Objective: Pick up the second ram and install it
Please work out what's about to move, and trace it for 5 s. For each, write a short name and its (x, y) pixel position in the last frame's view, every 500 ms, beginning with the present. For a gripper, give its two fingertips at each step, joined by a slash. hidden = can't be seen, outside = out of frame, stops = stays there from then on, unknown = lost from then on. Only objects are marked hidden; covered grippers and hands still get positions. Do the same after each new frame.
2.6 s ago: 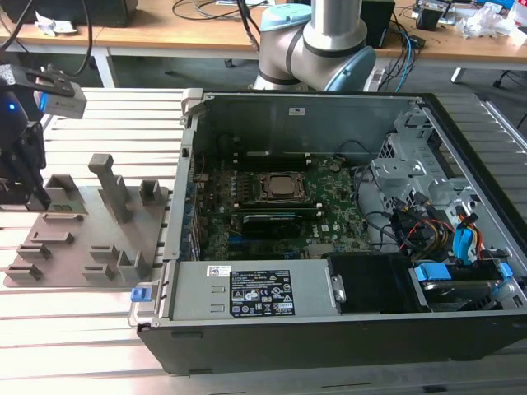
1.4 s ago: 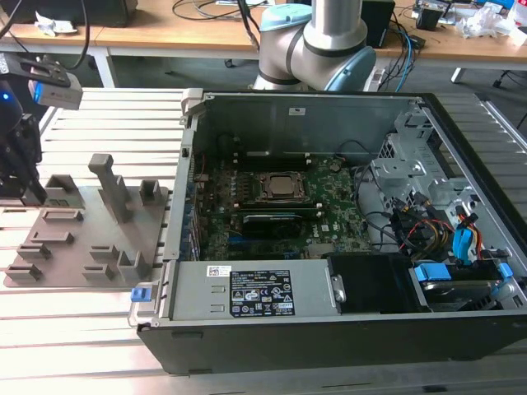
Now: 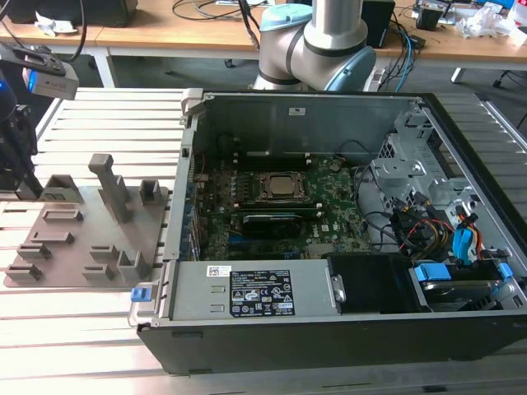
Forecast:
green RAM stick: (30, 194) (29, 192) (28, 190) (26, 188) (24, 184) (16, 177) (9, 170) (6, 163) (4, 155) (1, 148) (3, 145)
gripper: (37, 208)/(36, 210) (36, 206)/(35, 208) (34, 203)/(33, 206) (33, 201)/(32, 204) (30, 198)/(29, 200) (26, 193)/(25, 195) (22, 187)/(21, 189) (16, 180)/(15, 182) (10, 170)/(8, 173) (4, 163)/(3, 166) (4, 162)/(3, 165)

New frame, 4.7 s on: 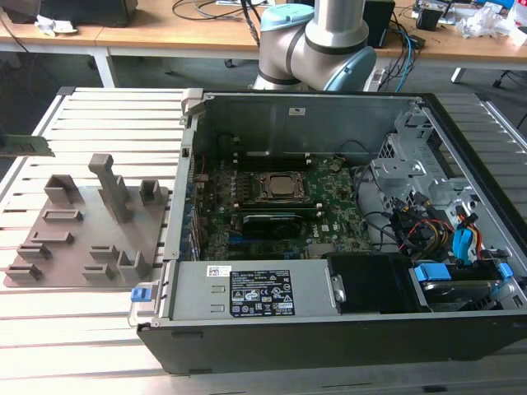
green RAM stick: (0, 145) (5, 145) (10, 145) (21, 145) (35, 145) (50, 145) (64, 145) (78, 144) (92, 144) (102, 144) (114, 144)
gripper: (4, 163)/(3, 165) (6, 163)/(5, 165) (19, 162)/(18, 165) (39, 162)/(38, 165) (52, 162)/(51, 164) (66, 162)/(65, 164) (81, 161)/(80, 164) (91, 161)/(90, 164) (104, 161)/(103, 163) (115, 160)/(114, 163) (124, 160)/(124, 162)

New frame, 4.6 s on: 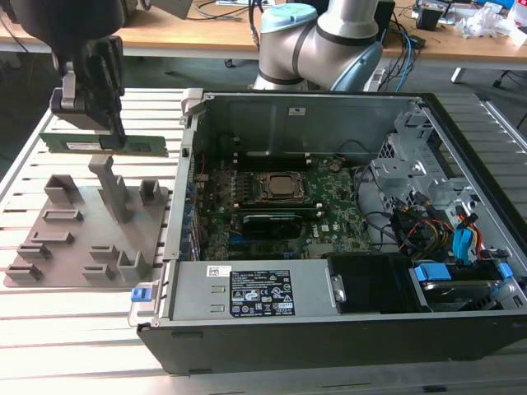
green RAM stick: (104, 144) (117, 144) (131, 144) (144, 144) (157, 144) (174, 144) (194, 144) (216, 144) (238, 144) (260, 144) (279, 144)
gripper: (117, 160)/(116, 163) (126, 160)/(125, 162) (141, 160)/(140, 162) (156, 159)/(156, 162) (165, 159)/(165, 161) (181, 158)/(181, 161) (200, 158)/(200, 160) (222, 157)/(222, 159) (247, 157)/(248, 159) (267, 157)/(267, 159) (287, 156)/(287, 158)

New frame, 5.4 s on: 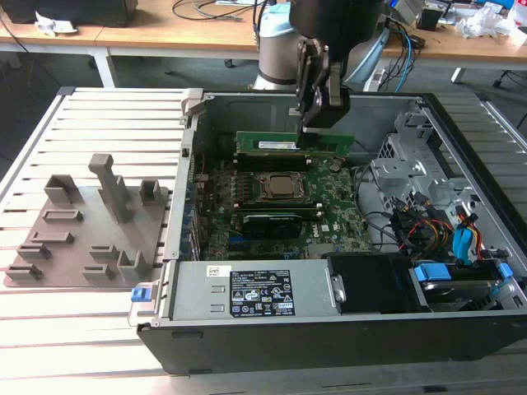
green RAM stick: (295, 143) (331, 143) (338, 141) (340, 137) (338, 137) (336, 141) (334, 140) (332, 140) (331, 144) (330, 147) (330, 150)
gripper: (299, 155)/(299, 157) (330, 153)/(330, 156) (346, 153)/(346, 155) (345, 149)/(346, 152) (342, 146)/(343, 149) (340, 149)/(341, 152) (336, 147)/(337, 150) (336, 148)/(336, 150) (335, 150)/(335, 152) (334, 154)/(334, 156) (333, 157)/(334, 159)

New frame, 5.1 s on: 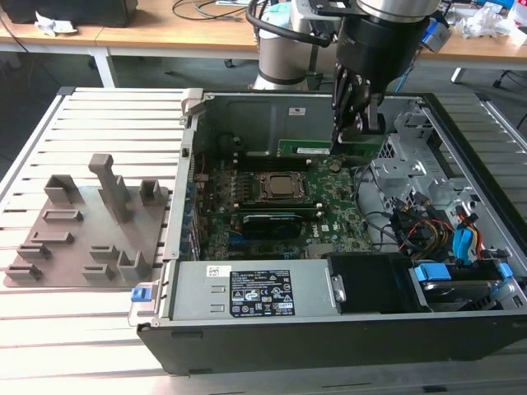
green RAM stick: (329, 151) (328, 152) (326, 154) (324, 156) (321, 154) (318, 152) (315, 150) (312, 149) (311, 150) (309, 153) (308, 159)
gripper: (333, 157)/(333, 159) (332, 160)/(333, 162) (331, 163)/(332, 165) (328, 164)/(328, 166) (319, 157)/(320, 159) (316, 154)/(317, 156) (315, 155)/(316, 157) (315, 155)/(316, 157) (315, 155)/(316, 157) (314, 159)/(315, 161) (313, 165)/(313, 167)

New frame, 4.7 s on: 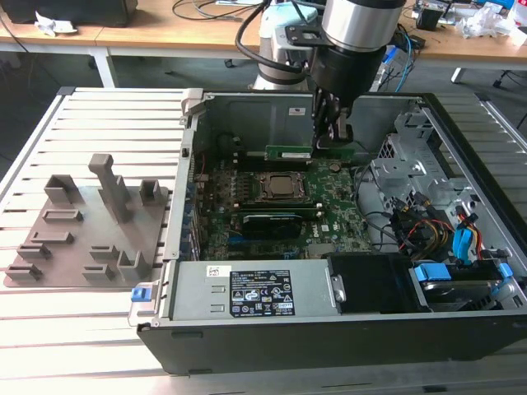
green RAM stick: (309, 154) (307, 162) (306, 168) (305, 171) (305, 174) (303, 177) (300, 179) (297, 183) (293, 187) (289, 191) (285, 196)
gripper: (314, 161)/(314, 162) (312, 168)/(312, 170) (311, 174)/(311, 176) (310, 177)/(310, 179) (309, 180)/(310, 182) (309, 183)/(309, 185) (308, 186)/(309, 187) (301, 187)/(301, 189) (295, 191)/(295, 192) (290, 196)/(290, 197) (289, 202)/(289, 203)

